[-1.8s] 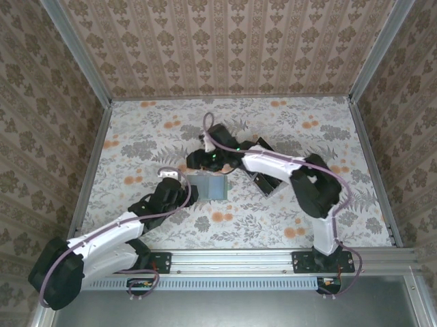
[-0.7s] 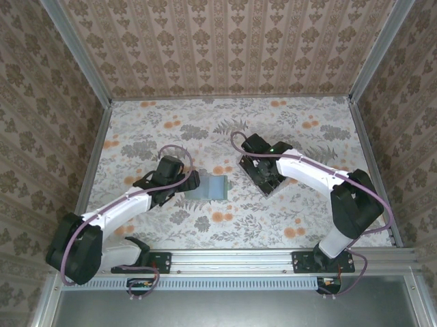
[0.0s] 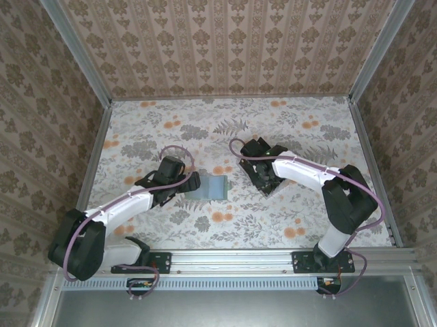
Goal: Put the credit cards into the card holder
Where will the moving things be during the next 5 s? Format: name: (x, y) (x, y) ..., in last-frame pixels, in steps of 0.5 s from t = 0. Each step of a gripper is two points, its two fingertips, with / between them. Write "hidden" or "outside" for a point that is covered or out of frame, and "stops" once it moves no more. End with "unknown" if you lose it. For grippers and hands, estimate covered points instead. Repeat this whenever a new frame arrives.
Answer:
black credit card: (264, 185) (263, 185) (259, 183) (252, 181) (235, 181) (217, 181) (209, 183) (214, 187) stops
robot's left gripper: (172, 183)/(194, 179) (173, 182)/(195, 179) (173, 182)/(196, 179) (174, 180)/(196, 176) (169, 180)/(191, 175) (165, 179)/(188, 174) (166, 179)/(189, 174) (167, 180)/(190, 175) (179, 176)/(202, 175) (181, 180)/(203, 183) (174, 185)/(198, 186)
robot's right gripper: (261, 184)/(268, 180) (261, 184)/(266, 182) (262, 184)/(264, 183) (261, 182)/(261, 182) (241, 171)/(242, 171) (209, 179)/(209, 179) (211, 182)/(212, 182) (220, 186)/(220, 186) (223, 184)/(223, 184) stops

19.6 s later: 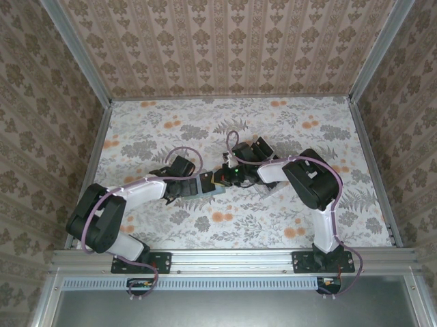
black credit card: (208, 183) (210, 183) (212, 183) (216, 183) (216, 183) (216, 183) (216, 183) (216, 183) (216, 182) (215, 180) (213, 176)
robot's right gripper: (213, 181)/(214, 181) (213, 181)/(213, 181) (212, 182)/(212, 182) (222, 182)/(223, 182) (223, 182)/(223, 182) (222, 183)/(222, 183) (222, 183)/(223, 183) (222, 182)/(222, 182) (221, 182)/(222, 182) (219, 178)/(220, 178) (217, 175)/(217, 175)

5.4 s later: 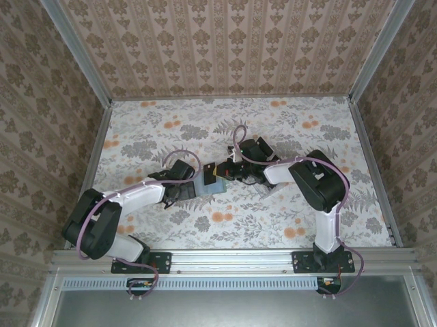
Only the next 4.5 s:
black credit card: (210, 174) (210, 177) (210, 178) (208, 180) stops
robot's left gripper: (163, 195)/(187, 191) (163, 195)/(187, 191) (163, 195)/(187, 191) (163, 195)/(187, 191) (163, 195)/(187, 191) (163, 195)/(187, 191) (163, 195)/(187, 191) (162, 195)/(186, 191) (156, 191)/(179, 184) (157, 190)/(180, 184)
robot's right gripper: (214, 173)/(214, 173) (215, 177)/(215, 177) (214, 178)/(214, 178) (212, 180)/(212, 180) (212, 181)/(213, 182) (212, 182)/(212, 182) (210, 182)/(210, 182) (205, 178)/(211, 181) (213, 178)/(220, 180) (216, 176)/(217, 176)

